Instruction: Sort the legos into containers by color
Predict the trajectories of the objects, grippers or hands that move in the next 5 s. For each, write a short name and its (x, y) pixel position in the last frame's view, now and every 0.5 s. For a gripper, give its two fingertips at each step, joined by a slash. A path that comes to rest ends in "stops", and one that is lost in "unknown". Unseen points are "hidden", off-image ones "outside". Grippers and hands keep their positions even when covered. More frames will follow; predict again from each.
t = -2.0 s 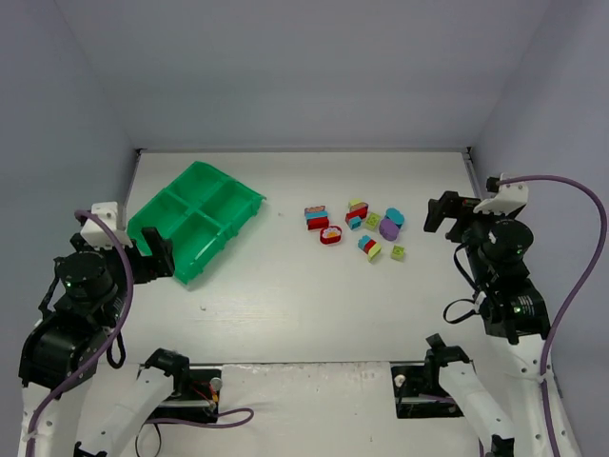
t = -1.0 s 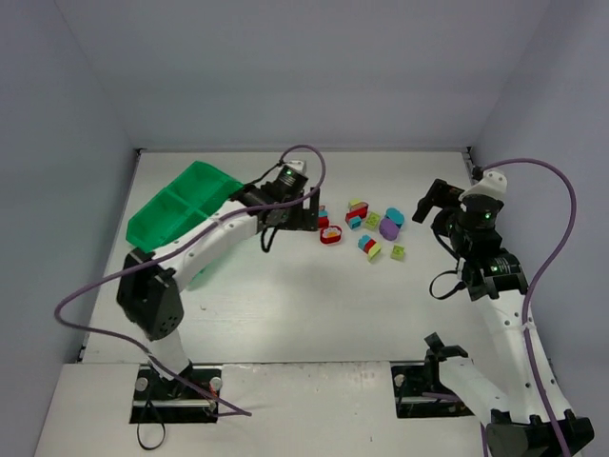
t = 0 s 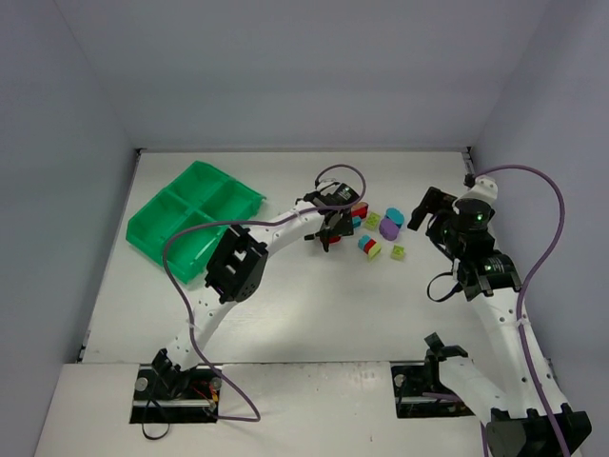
red rounded lego with flower print: (330, 235) (310, 241) (269, 224) (229, 207) (197, 193) stops
robot's left gripper: (320, 238)/(344, 235) (309, 240)/(326, 239) (223, 174)/(242, 169) (190, 176)/(207, 172) (185, 175)/(209, 170) (226, 173)/(254, 171) (303, 228)/(328, 239) (292, 234)/(318, 244) (279, 230)/(306, 238) (273, 230)/(299, 238) (270, 229)/(297, 236)
robot's right gripper: (413, 212)/(447, 225) (408, 216)/(441, 227) (385, 221)/(417, 227) (379, 222)/(411, 227) (382, 226)/(415, 232) (391, 236)/(413, 242) (389, 242)/(411, 249) (393, 256)/(408, 264) (389, 248)/(404, 255) (389, 242)/(404, 248) (393, 242)/(400, 245)

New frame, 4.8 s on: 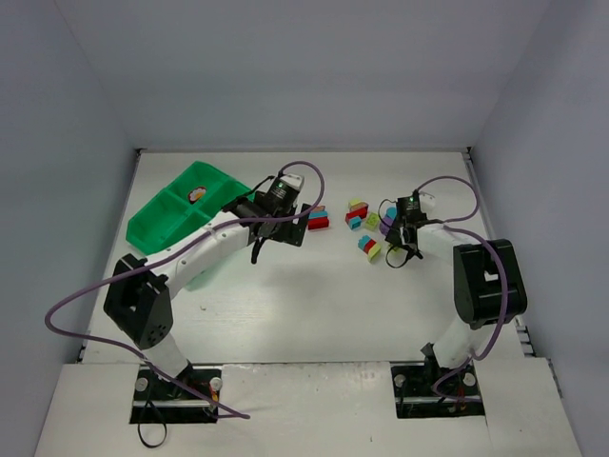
lime green square lego: (396, 248) (395, 241) (379, 226) (369, 216) (367, 214) hidden hidden hidden hidden hidden (188, 245)
robot's left gripper: (271, 229)/(298, 237) (276, 229)/(303, 236) (317, 226)/(338, 227) (346, 214)/(364, 215) (353, 215)/(368, 216) (364, 214)/(368, 214) (341, 227)/(345, 227) (212, 213)/(216, 211) (186, 241)/(191, 239) (178, 235)/(195, 229) (194, 225)/(220, 219)
robot's right gripper: (393, 240)/(399, 243) (392, 233)/(399, 236) (373, 213)/(380, 216) (367, 210)/(373, 215) (364, 209)/(369, 214) (361, 205)/(366, 210) (358, 202)/(376, 217) (375, 207)/(398, 219) (375, 215)/(399, 226) (373, 231)/(392, 238) (366, 227)/(382, 233)

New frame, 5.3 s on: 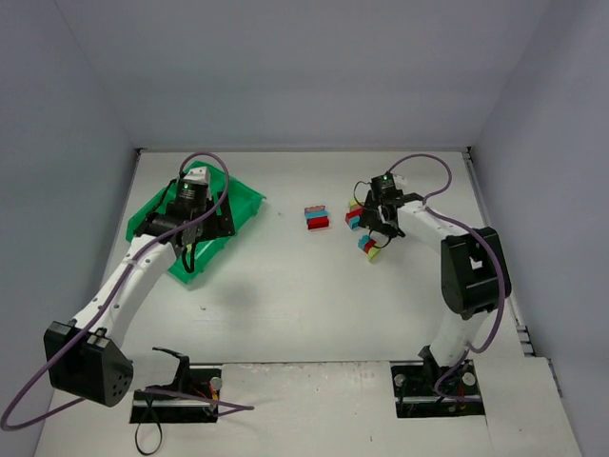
lime green square lego: hidden hidden (368, 228) hidden (319, 212) hidden hidden (268, 223) (194, 236) (188, 258) (186, 260)
robot's left gripper: (206, 232)/(233, 227) (205, 239)/(231, 234) (208, 241)/(235, 237) (246, 212)/(270, 209) (293, 208)/(315, 208) (308, 213)/(323, 212) (320, 214)/(322, 214) (267, 206)/(268, 206) (188, 223)/(189, 222) (182, 232)/(197, 227) (191, 221)/(211, 213)
robot's right gripper: (365, 227)/(379, 232) (361, 225)/(376, 230) (367, 221)/(374, 224) (347, 198)/(355, 197) (314, 221)/(321, 217) (310, 222)/(317, 218) (309, 224)/(315, 219) (307, 229)/(332, 214) (334, 224)/(362, 220) (372, 220)/(398, 225) (381, 225)/(409, 233)

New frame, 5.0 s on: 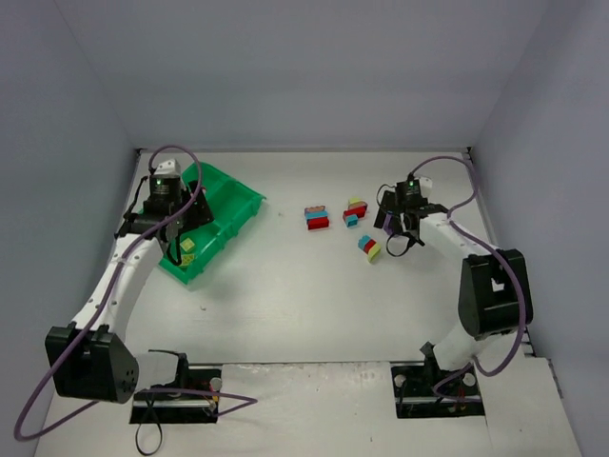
purple rounded lego: (392, 228) hidden hidden (346, 200) (329, 211) (313, 222) (304, 226) (304, 225) (293, 222) (263, 212) (230, 200)
robot's left gripper: (191, 221)/(211, 213) (205, 230)/(226, 225) (215, 226)/(235, 223) (259, 198)/(279, 194) (296, 206)/(314, 203) (305, 216)/(317, 214) (298, 222)/(316, 220) (304, 224)/(313, 223) (305, 223)/(311, 222) (239, 202)/(246, 200) (219, 192)/(226, 191)
robot's right gripper: (381, 225)/(409, 233) (378, 231)/(405, 234) (380, 230)/(392, 230) (334, 211)/(347, 204) (302, 232)/(312, 221) (303, 233)/(313, 222) (302, 235)/(312, 224) (302, 233)/(312, 222) (301, 234)/(316, 219) (319, 218)/(347, 203) (365, 209)/(396, 211)

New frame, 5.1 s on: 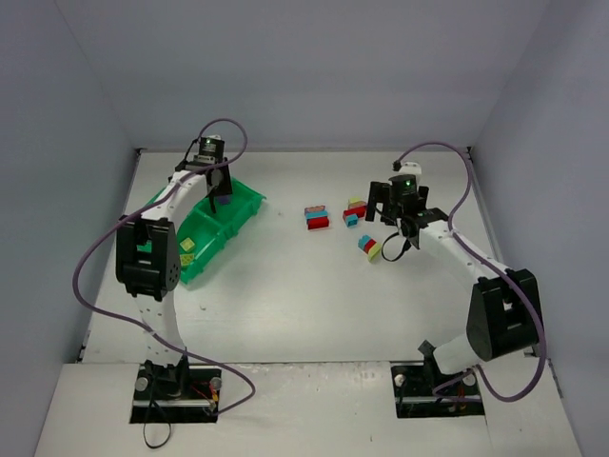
purple rounded lego: (223, 197) (238, 204) (238, 204) hidden hidden hidden hidden hidden hidden hidden (238, 204)
teal rounded lego: hidden (400, 215) (400, 215) hidden hidden hidden hidden hidden hidden hidden (351, 174)
robot's left gripper: (219, 192)/(226, 191) (217, 189)/(228, 188) (222, 186)/(243, 183) (233, 208)/(254, 207) (258, 203)/(279, 201) (249, 214)/(270, 212) (243, 223)/(265, 221) (243, 226)/(265, 224) (243, 228)/(265, 226) (244, 228)/(266, 226) (269, 199)/(291, 195)
robot's right gripper: (372, 211)/(402, 214) (386, 213)/(414, 220) (389, 212)/(417, 218) (391, 215)/(401, 215) (363, 186)/(365, 186) (388, 182)/(415, 185) (397, 172)/(422, 179) (404, 165)/(427, 173) (408, 160)/(424, 165) (404, 172)/(414, 173) (348, 182)/(358, 178)

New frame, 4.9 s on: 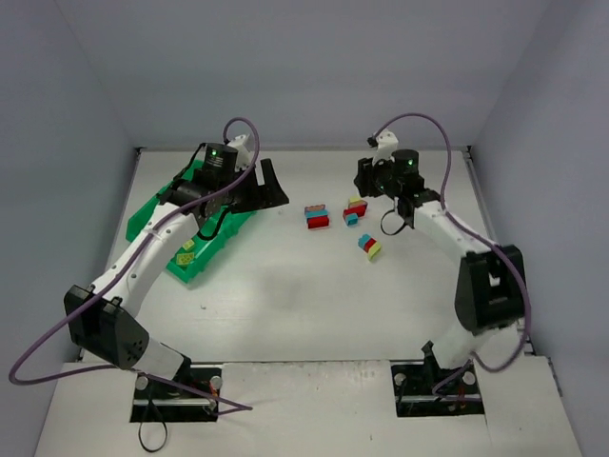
teal rounded lego: hidden (341, 189) (328, 209) (327, 216) (312, 233) (208, 217) (163, 216) (162, 220) (157, 228) hidden hidden
robot's left gripper: (265, 205)/(287, 201) (288, 199)/(306, 193) (311, 210)/(328, 207) (318, 221)/(331, 219) (313, 230)/(319, 229) (197, 209)/(204, 206) (156, 214)/(162, 210) (154, 213)/(165, 205) (149, 211)/(165, 199) (205, 202)/(228, 194) (227, 202)/(250, 196)
robot's right gripper: (357, 181)/(367, 177) (326, 201)/(335, 193) (315, 221)/(322, 211) (313, 230)/(319, 219) (312, 241)/(327, 216) (323, 229)/(352, 213) (325, 233)/(355, 224) (335, 229)/(367, 223) (356, 228)/(387, 228) (359, 249)/(386, 245) (356, 253)/(378, 247)

